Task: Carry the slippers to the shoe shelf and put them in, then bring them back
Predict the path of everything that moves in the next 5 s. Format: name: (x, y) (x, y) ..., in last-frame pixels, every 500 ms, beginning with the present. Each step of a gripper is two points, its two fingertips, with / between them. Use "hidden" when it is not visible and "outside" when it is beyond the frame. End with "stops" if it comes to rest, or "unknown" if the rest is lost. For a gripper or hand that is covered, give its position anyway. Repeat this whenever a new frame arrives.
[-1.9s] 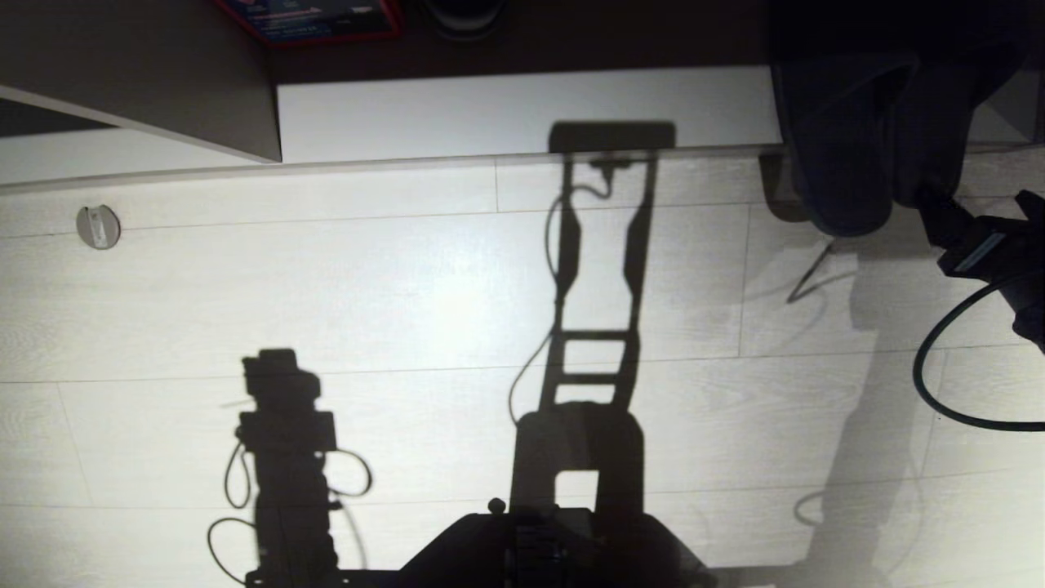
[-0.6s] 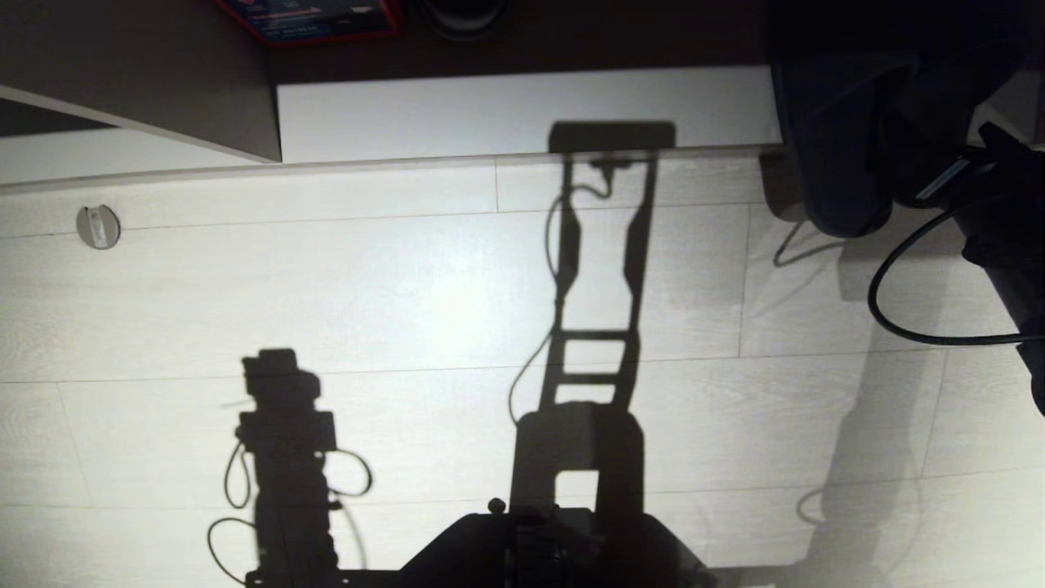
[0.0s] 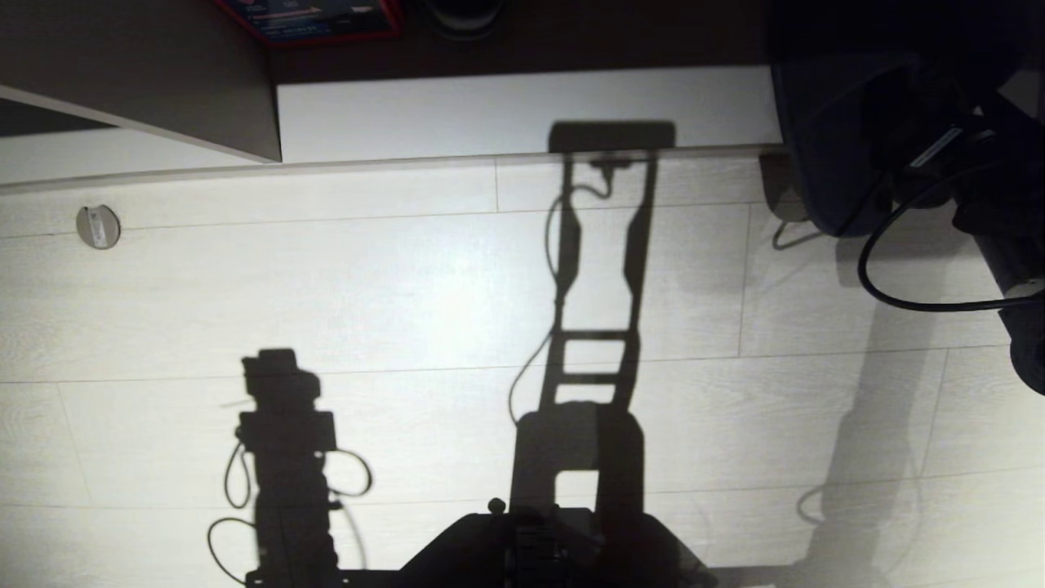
dark blue slipper: (836, 101) (836, 101) (835, 95) (834, 86) (836, 81) (847, 79) (872, 77) (904, 87) (918, 140) (935, 234) (975, 353)
dark blue slipper: (954, 78) (953, 78) (950, 74) (946, 67) (943, 63) (946, 62) (962, 63) (987, 74) (1003, 113) (1012, 174) (1023, 245)
robot's right gripper: (892, 86)/(988, 101) (883, 70)/(981, 81) (868, 59)/(963, 69) (859, 42)/(955, 50) (851, 41)/(945, 48) (879, 36)/(933, 41) (917, 35)/(920, 35) (952, 19)/(956, 19) (946, 80)/(949, 81) (951, 183)/(955, 183) (996, 311)/(1000, 311)

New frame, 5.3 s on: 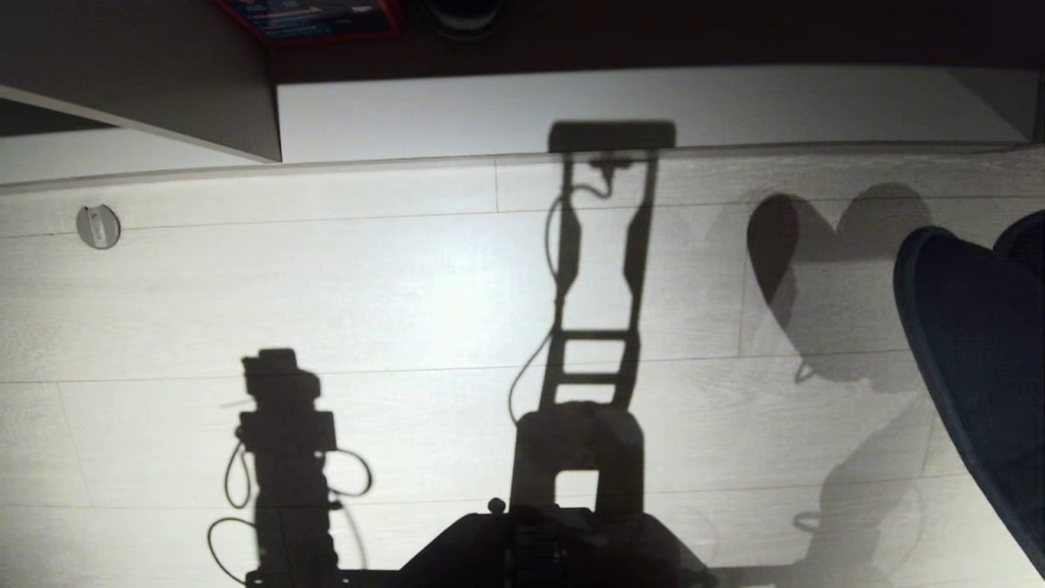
dark blue slipper: (996, 408) (990, 496) (988, 541) (978, 558) (970, 565) stops
dark blue slipper: (1030, 278) (1034, 385) (1036, 451) (1033, 487) (1029, 505) (1026, 515) stops

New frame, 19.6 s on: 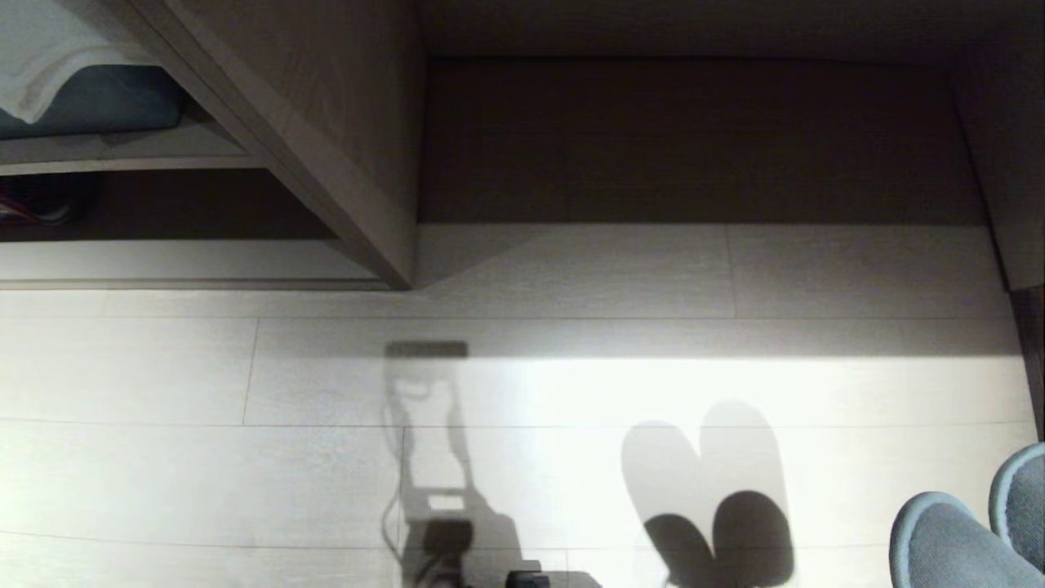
dark blue slipper: (967, 568) (965, 568) (965, 568) (964, 568) (962, 568) (962, 568) (962, 568) (975, 565) (1015, 554) hidden (1024, 261)

